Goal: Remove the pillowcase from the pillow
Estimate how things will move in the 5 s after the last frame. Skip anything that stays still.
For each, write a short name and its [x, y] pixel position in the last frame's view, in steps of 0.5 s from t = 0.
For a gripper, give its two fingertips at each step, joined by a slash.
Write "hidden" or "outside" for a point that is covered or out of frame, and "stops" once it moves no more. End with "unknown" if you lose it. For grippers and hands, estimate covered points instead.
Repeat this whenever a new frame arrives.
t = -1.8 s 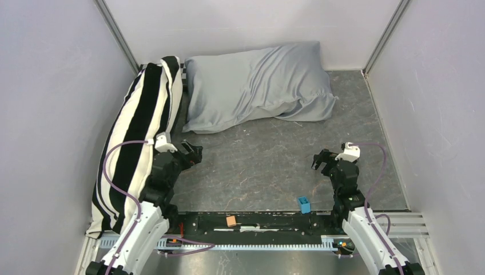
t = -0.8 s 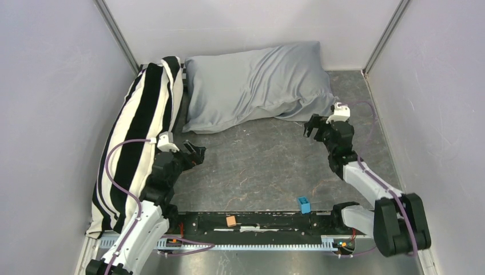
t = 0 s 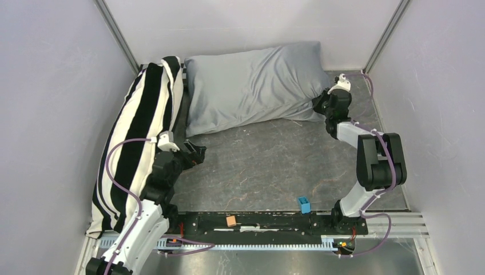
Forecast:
grey pillowcase: [255, 87] [256, 94] [258, 98] [261, 100] [262, 100] [262, 100] [258, 98] [252, 96] [251, 98] [243, 106] [238, 106]
white pillow: hidden [258, 95] [260, 99] [262, 101] [263, 101] [263, 102] [263, 104] [260, 108] [254, 113] [241, 123] [236, 129]
black and white striped pillow: [136, 146] [136, 146] [138, 145] [145, 145] stops
robot's left gripper: [188, 153]/[204, 147] [189, 153]/[205, 148] [201, 153]/[216, 151] [229, 159]/[245, 166] [263, 132]/[283, 143] [288, 125]/[300, 136] [274, 120]/[274, 120] [252, 113]/[252, 113] [240, 118]/[240, 118] [233, 120]/[233, 120] [221, 116]/[227, 116]
robot's right gripper: [314, 99]/[314, 99] [290, 119]/[290, 119] [287, 140]/[305, 131] [306, 143]/[328, 142] [311, 143]/[333, 143] [315, 145]/[338, 146] [306, 149]/[327, 150] [293, 139]/[308, 143] [291, 139]/[304, 143] [270, 159]/[270, 159] [260, 176]/[271, 160]

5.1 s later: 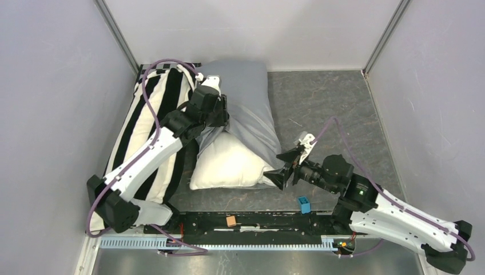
robot's left gripper: [218, 116]/[228, 116] [220, 142]/[239, 147] [235, 170]/[252, 183] [239, 165]/[260, 181] [232, 165]/[244, 172] [224, 160]/[224, 160] [220, 157]/[220, 157] stops
robot's right gripper: [263, 172]/[276, 156] [272, 167]/[288, 154] [279, 155]/[295, 147] [281, 152]/[290, 148] [284, 154]/[288, 152] [283, 149]/[286, 148] [268, 159]/[281, 147] [271, 165]/[283, 150] [272, 161]/[284, 146] [268, 157]/[280, 145] [266, 140]/[282, 133]

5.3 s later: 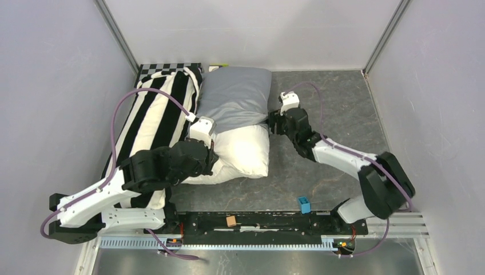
grey pillowcase: [234, 99] [234, 98] [238, 103] [242, 103] [243, 103] [241, 105] [242, 108] [245, 109] [254, 108] [262, 106] [261, 106]
white pillow: [231, 127] [233, 128] [243, 133] [254, 135] [254, 137] [249, 137] [249, 137] [255, 136] [271, 134] [281, 135] [280, 136]
robot's left gripper: [217, 156]/[217, 156] [222, 159]/[222, 159] [250, 170]/[250, 170] [267, 158]/[285, 168] [225, 149]/[248, 158] [222, 143]/[240, 148] [224, 143]/[228, 144] [219, 134]/[219, 134] [228, 119]/[228, 119] [230, 115]/[239, 114] [237, 132]/[258, 140]
robot's right gripper: [269, 121]/[285, 117] [270, 114]/[287, 109] [282, 145]/[298, 138] [291, 157]/[308, 145] [278, 166]/[291, 153] [262, 172]/[276, 156] [245, 180]/[261, 161] [266, 166]/[266, 166] [302, 155]/[302, 155] [312, 157]/[312, 157] [304, 160]/[304, 160]

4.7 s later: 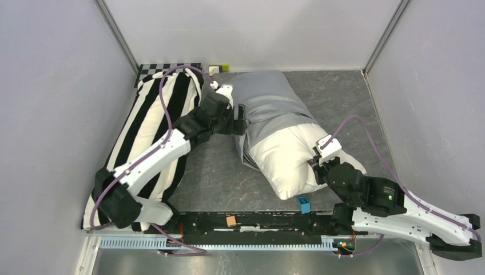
grey pillowcase: [264, 107] [259, 105] [259, 101] [263, 98] [265, 99] [265, 100] [265, 100] [263, 104] [261, 104] [265, 99] [258, 95]
white pillow: [281, 137] [279, 135] [279, 135] [282, 134] [281, 138] [279, 142] [282, 142] [293, 141] [298, 142] [285, 137] [281, 135]
robot's left gripper: [226, 124]/[246, 127] [238, 129]/[259, 139] [228, 111]/[250, 118] [229, 103]/[249, 107] [224, 111]/[241, 113] [226, 114]/[243, 117] [226, 115]/[244, 117] [226, 116]/[243, 119] [224, 113]/[242, 114] [225, 121]/[246, 124] [220, 143]/[240, 145]
robot's right gripper: [309, 159]/[309, 159] [302, 160]/[302, 160] [302, 161]/[302, 161] [312, 159]/[312, 159] [294, 169]/[313, 153] [258, 163]/[276, 144] [264, 166]/[279, 151] [287, 149]/[287, 149] [298, 146]/[298, 146] [283, 141]/[283, 141] [279, 139]/[279, 139]

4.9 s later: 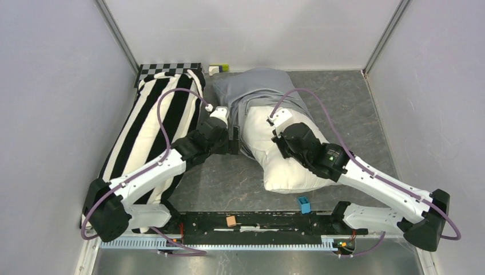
grey pillowcase: [258, 95] [258, 95] [263, 95] [264, 96] [259, 94] [256, 93] [256, 93] [256, 91] [252, 92] [242, 96] [242, 98]
white pillow: [280, 134] [282, 136] [290, 142] [289, 141] [277, 141] [271, 143] [270, 144] [262, 143] [251, 144] [240, 150] [236, 154]
robot's left gripper: [220, 143]/[240, 145] [225, 137]/[244, 138] [218, 120]/[235, 117] [223, 120]/[242, 118] [226, 132]/[244, 132] [233, 153]/[250, 149] [241, 167]/[262, 168] [241, 163]/[241, 163] [226, 161]/[226, 161] [208, 163]/[208, 163] [209, 164]/[209, 164]
robot's right gripper: [279, 139]/[279, 139] [281, 140]/[281, 140] [297, 135]/[297, 135] [295, 134]/[295, 134] [264, 137]/[264, 137] [253, 140]/[271, 124] [287, 134]/[310, 123] [287, 132]/[309, 120] [286, 125]/[305, 113] [288, 104]/[307, 96] [287, 108]/[309, 98]

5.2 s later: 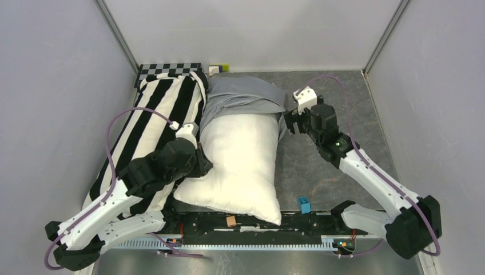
grey pillowcase: [244, 98] [245, 97] [246, 97] [245, 98] [246, 97] [242, 92] [243, 98] [248, 102] [256, 102] stops
white pillow: [236, 154] [235, 156] [235, 157] [232, 155] [231, 156] [230, 162] [230, 168] [235, 169] [253, 168] stops
robot's left gripper: [208, 164]/[212, 164] [198, 140]/[221, 141] [233, 140]/[257, 147] [242, 146]/[242, 146] [237, 142]/[237, 142] [228, 147]/[228, 147] [228, 159]/[228, 159] [241, 158]/[241, 158] [266, 157]/[269, 158] [247, 131]/[269, 136] [220, 124]/[242, 128]
robot's right gripper: [288, 119]/[310, 109] [287, 141]/[306, 131] [285, 142]/[304, 133] [283, 144]/[301, 135] [273, 143]/[291, 135] [272, 107]/[293, 103] [275, 105]/[294, 101] [277, 133]/[293, 124] [287, 137]/[305, 129] [285, 141]/[302, 132] [256, 149]/[271, 137]

